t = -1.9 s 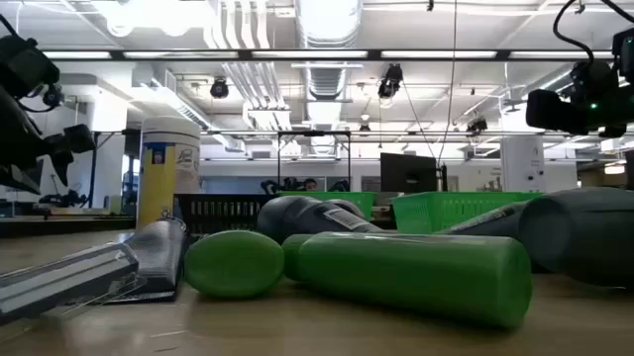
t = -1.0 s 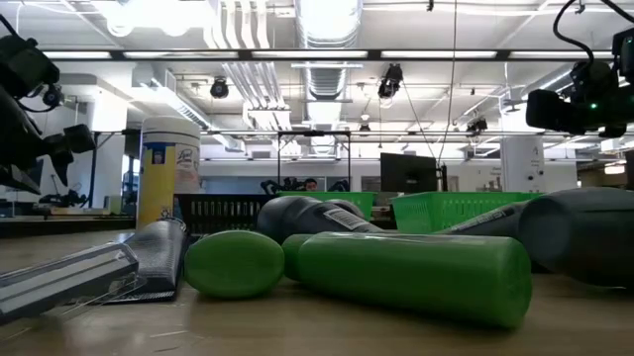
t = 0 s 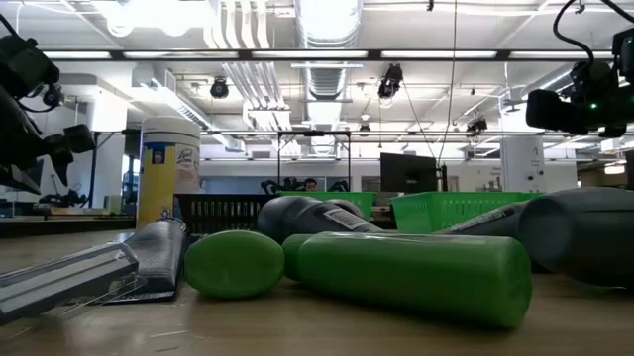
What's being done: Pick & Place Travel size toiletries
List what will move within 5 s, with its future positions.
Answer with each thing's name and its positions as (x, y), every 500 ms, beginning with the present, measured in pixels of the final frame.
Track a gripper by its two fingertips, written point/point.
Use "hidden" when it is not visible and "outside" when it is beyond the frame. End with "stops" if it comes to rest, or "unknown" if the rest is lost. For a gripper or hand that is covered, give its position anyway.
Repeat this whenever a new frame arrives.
robot's right gripper: (530, 123)/(539, 125) (512, 116)/(518, 129) (499, 87)/(498, 107) (483, 28)/(481, 46) (458, 75)/(468, 93) (519, 64)/(534, 89) (613, 129)/(598, 170) (572, 169)/(523, 195) (545, 202)/(521, 214) (553, 249)/(526, 247) (531, 251)/(512, 250)

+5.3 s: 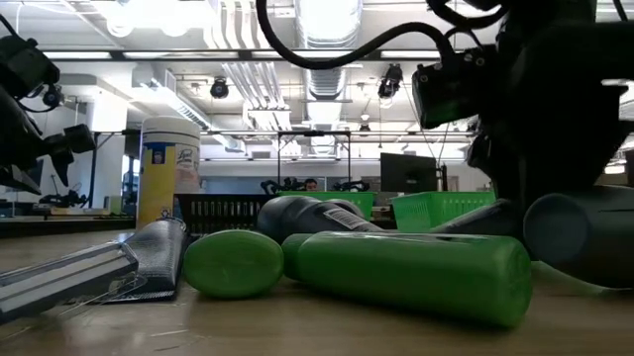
dark gray tube: (489, 229) (540, 130) (551, 151) (543, 179) hidden hidden hidden hidden hidden hidden hidden
dark gray bottle: (588, 236) (591, 237) (591, 237) (591, 237) (591, 237) (591, 237) (591, 237) (591, 237) (584, 235) (573, 177) (555, 141)
robot's right gripper: (537, 243)/(519, 245) (535, 141)/(562, 146) (539, 173)/(574, 178) (524, 191)/(554, 194) (505, 193)/(545, 194) (569, 103)/(538, 133) outside/(555, 150) outside/(565, 196) outside/(561, 252) (626, 231)/(572, 224) (523, 146)/(553, 151)

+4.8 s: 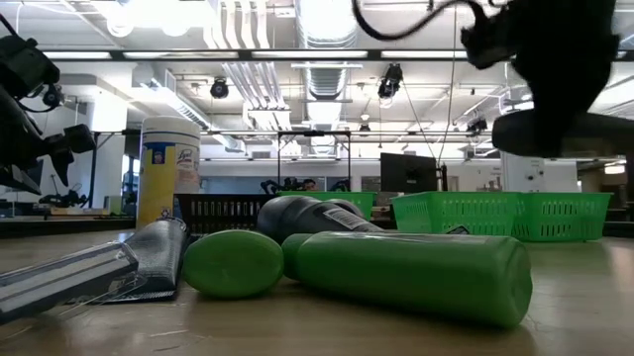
dark gray bottle: (567, 134) (538, 156) (519, 185) hidden hidden hidden hidden hidden hidden hidden hidden
robot's right gripper: (541, 153)/(551, 154) (511, 166)/(542, 170) (492, 197)/(523, 198) (465, 165)/(508, 172) (456, 148)/(497, 159) (574, 140)/(632, 150) outside outside outside outside outside

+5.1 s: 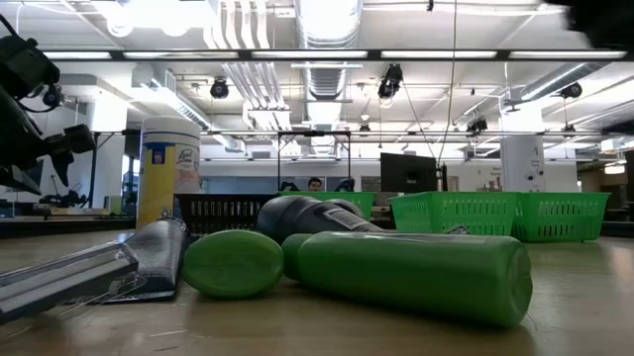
small dark tube: (624, 129) (470, 148) (458, 175) hidden hidden hidden hidden hidden hidden hidden hidden
robot's left gripper: (39, 193)/(64, 186) (39, 193)/(64, 186) (39, 193)/(64, 186) (39, 193)/(64, 186) (39, 193)/(64, 186) (84, 169)/(99, 154) (155, 47)/(158, 28) (197, 85)/(197, 71) (113, 81)/(77, 66) (46, 100)/outside outside
robot's right gripper: outside (456, 160)/(475, 167) (453, 193)/(479, 201) (416, 140)/(453, 157) (413, 113)/(450, 133) (419, 114)/(453, 132) (423, 117)/(456, 133) (422, 116)/(458, 135) (426, 118)/(458, 135) (451, 113)/(479, 134) (498, 114)/(524, 135)

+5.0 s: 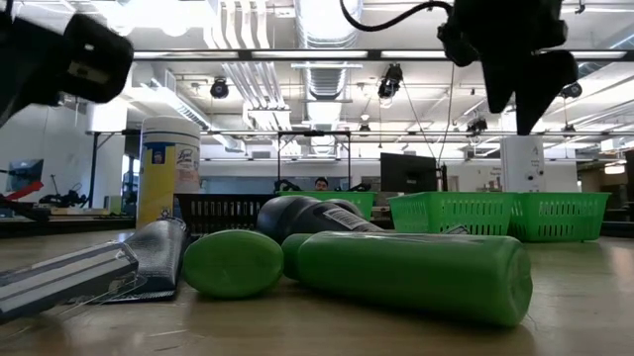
green bottle: hidden hidden hidden hidden (107, 36) (239, 144) hidden hidden hidden hidden hidden
razor with clear cover: (65, 282) (65, 282) (48, 280) (43, 280) stops
robot's left gripper: outside outside outside outside (114, 82)/(91, 45) (235, 157)/(253, 140) (220, 178)/(244, 160) (223, 173)/(248, 154) (221, 80)/(189, 42) (256, 184)/(178, 185) (270, 219)/(189, 219)
robot's right gripper: (498, 114)/(524, 135) (540, 118)/(548, 132) (539, 119)/(545, 132) (536, 115)/(541, 128) (526, 86)/(543, 104) (522, 95)/(545, 111) (517, 95)/(541, 110) (519, 96)/(542, 110) (527, 95)/(549, 112) (537, 94)/(559, 112) (536, 97)/(558, 114)

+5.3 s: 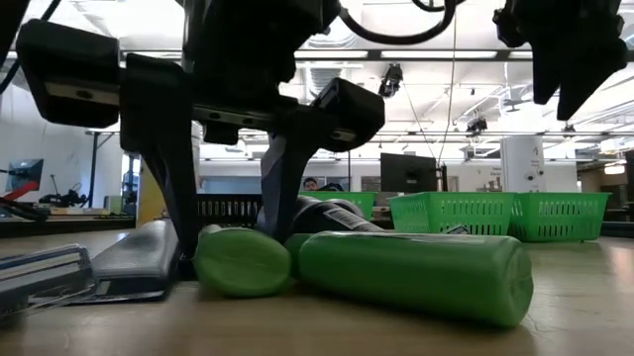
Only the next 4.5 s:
green bottle: (242, 262) (240, 259) (238, 256) (238, 255) (231, 253) (235, 226) (246, 125) (226, 163) hidden hidden
gray bottle with barcode: (322, 226) (325, 226) (329, 226) (338, 226) (343, 226) stops
razor with clear cover: (41, 280) (40, 280) (39, 280) (39, 280) (20, 276) (8, 274) stops
dark blue tube: (135, 261) (133, 261) (131, 260) (130, 260) (107, 262) (91, 264) stops
blue razor: (187, 257) (186, 255) (184, 254) (183, 253) (166, 253) (156, 251) stops
robot's left gripper: (273, 247)/(196, 249) (250, 201)/(217, 199) (240, 207)/(217, 207) (272, 212)/(181, 213) (255, 253)/(177, 255) (240, 249)/(192, 249) (256, 123)/(270, 113) (220, 178)/(242, 170) (241, 158)/(270, 143) (285, 92)/(233, 65)
robot's right gripper: (541, 107)/(563, 121) (546, 111)/(565, 124) (540, 103)/(558, 118) (541, 104)/(559, 119) (537, 105)/(556, 119) (535, 105)/(556, 119) (536, 105)/(556, 119) (527, 105)/(550, 118) (528, 105)/(552, 118) (539, 91)/(556, 116)

